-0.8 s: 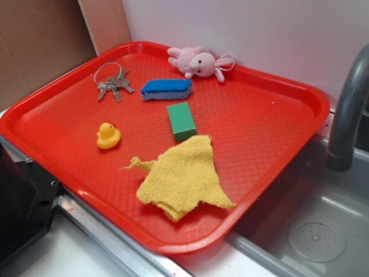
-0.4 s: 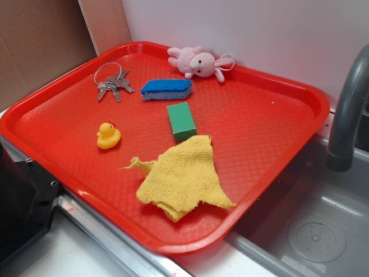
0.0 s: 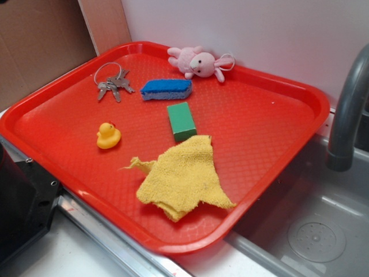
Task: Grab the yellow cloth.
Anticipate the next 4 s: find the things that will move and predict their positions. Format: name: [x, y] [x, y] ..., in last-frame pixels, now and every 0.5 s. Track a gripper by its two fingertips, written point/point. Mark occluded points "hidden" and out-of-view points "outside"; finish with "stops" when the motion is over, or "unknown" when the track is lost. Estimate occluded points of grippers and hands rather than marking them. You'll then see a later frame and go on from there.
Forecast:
yellow cloth: [182, 178] [182, 178] [182, 178] [182, 178] [189, 177] [192, 172] [163, 122] [127, 61] [105, 24]
robot's right gripper: outside/[13, 5] [11, 2]/[7, 23] [103, 86]/[120, 123] [132, 159]/[151, 196] [152, 170]/[170, 205] [166, 177]/[176, 197] [164, 174]/[169, 185] [124, 86]/[131, 91] [52, 26]/[61, 27]

